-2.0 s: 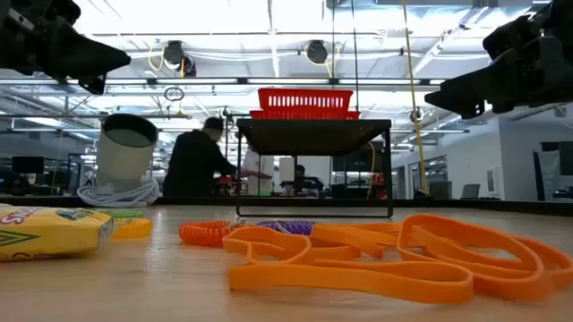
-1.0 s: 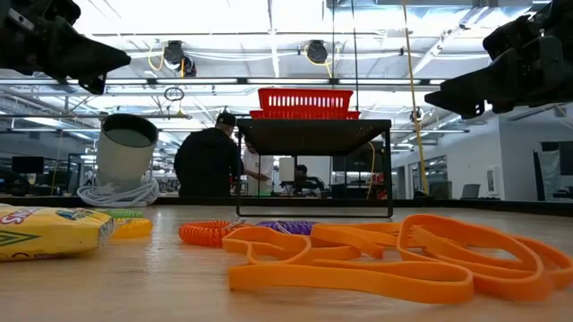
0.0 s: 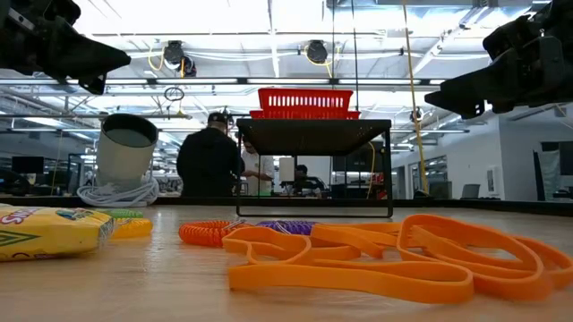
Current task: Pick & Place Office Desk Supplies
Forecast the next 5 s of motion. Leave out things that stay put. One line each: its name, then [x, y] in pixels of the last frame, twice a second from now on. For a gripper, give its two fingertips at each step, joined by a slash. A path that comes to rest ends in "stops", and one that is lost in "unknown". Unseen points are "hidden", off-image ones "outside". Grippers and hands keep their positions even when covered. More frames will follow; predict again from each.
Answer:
robot's left gripper: [129, 60]/[126, 57] [129, 60]/[126, 57] [129, 60]/[126, 57] [129, 60]/[126, 57] [131, 39]/[128, 36] [130, 4]/[127, 0] [172, 48]/[163, 24] [159, 137]/[150, 113] [122, 182]/[114, 177] [127, 207]/[120, 214] [130, 223]/[125, 233]

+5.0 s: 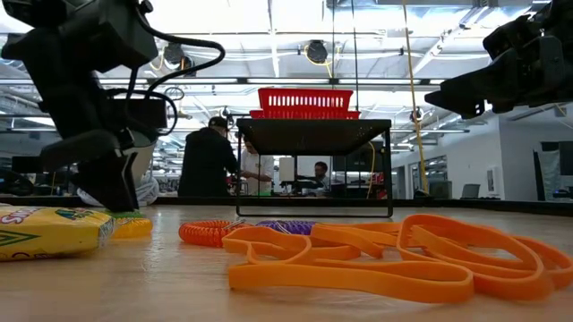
green spiral coil keychain: [120, 216] [133, 216] [181, 129] [229, 41] hidden hidden hidden hidden hidden hidden hidden
robot's left gripper: [130, 223]/[125, 233] [132, 229]/[131, 229] [196, 143]/[196, 143] [249, 16]/[250, 14] [245, 43]/[247, 42] [275, 93]/[276, 92] [277, 104]/[279, 102] [271, 101]/[283, 95] [234, 71]/[242, 63] [88, 113]/[96, 104] outside

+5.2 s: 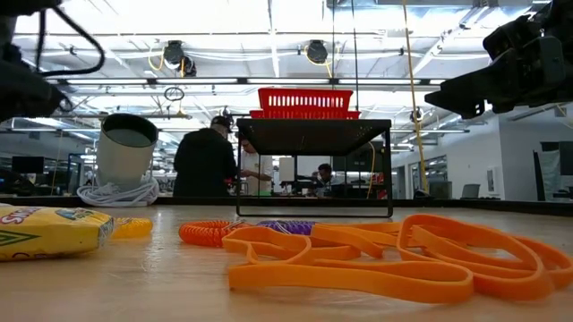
orange spiral coil keychain: [2, 207] [2, 207] [17, 208] [69, 210] [40, 210] [25, 210] [14, 210] [14, 210] [14, 210] [29, 210] [108, 200]
robot's left gripper: outside outside [22, 221]/[53, 206] [105, 202]/[125, 194] [65, 219]/[79, 214] [58, 211]/[69, 204] [15, 205]/[23, 202] outside/[5, 215] outside/[2, 236] [40, 230]/[41, 230] [115, 208]/[116, 207]

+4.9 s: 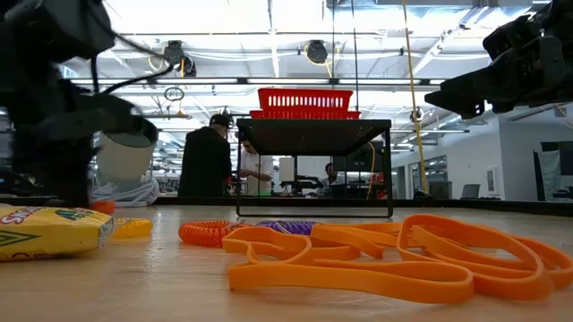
orange spiral coil keychain: [88, 208] [185, 148] [255, 37] [268, 33] [269, 52] [273, 77] [276, 97] hidden hidden hidden hidden
robot's left gripper: [94, 215]/[96, 215] [194, 158]/[196, 153] [264, 35]/[264, 28] [270, 47]/[271, 42] [268, 54]/[270, 51] [261, 68]/[264, 67] [278, 106]/[281, 105] [275, 111]/[284, 108] [270, 78]/[281, 68] [218, 82]/[223, 64] [119, 123]/[127, 107]

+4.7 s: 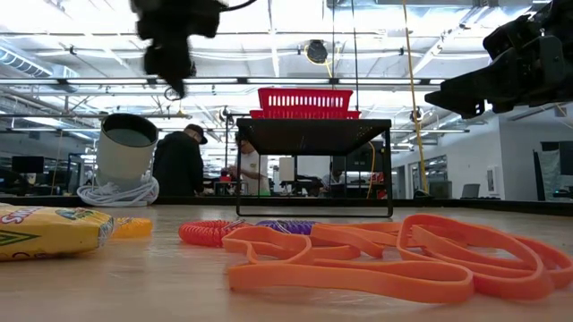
yellow crayon box: hidden hidden hidden hidden hidden [20, 213] [82, 181] [144, 150] [223, 105] [326, 40] [335, 52]
robot's left gripper: [180, 98]/[185, 79] [92, 133]/[105, 117] [47, 120]/[70, 91] outside/[23, 144] outside outside/[59, 226] outside/[5, 234] [105, 188]/[120, 185] [263, 92]/[269, 81] [335, 43]/[340, 33] [344, 56]/[350, 49]
robot's right gripper: [442, 129]/[427, 135] [442, 129]/[427, 135] [442, 129]/[427, 135] [442, 129]/[427, 135] [442, 129]/[427, 135] [442, 128]/[427, 135] [442, 128]/[427, 135] [442, 128]/[427, 135] [442, 128]/[426, 134] [439, 67]/[424, 91] [435, 61]/[421, 89]

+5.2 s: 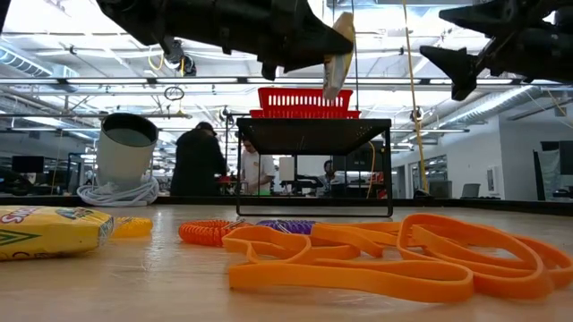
yellow crayon box: [338, 56] [338, 57] [340, 55] [340, 53] [340, 45] [336, 29] [329, 20] [333, 73] hidden hidden hidden
robot's left gripper: [345, 53]/[350, 46] [345, 54]/[350, 46] [348, 51]/[353, 42] [348, 49]/[353, 41] [347, 46]/[355, 30] [323, 3]/outside [313, 4]/outside [311, 12]/outside [308, 22]/outside [307, 25]/outside [307, 26]/outside
robot's right gripper: [435, 55]/[418, 82] [384, 32]/[369, 56] [334, 36]/[326, 59] [329, 46]/[325, 58] [328, 46]/[326, 53] [340, 3]/[337, 11] [322, 20]/[324, 25] [324, 83]/[328, 85] [320, 101]/[325, 104] stops

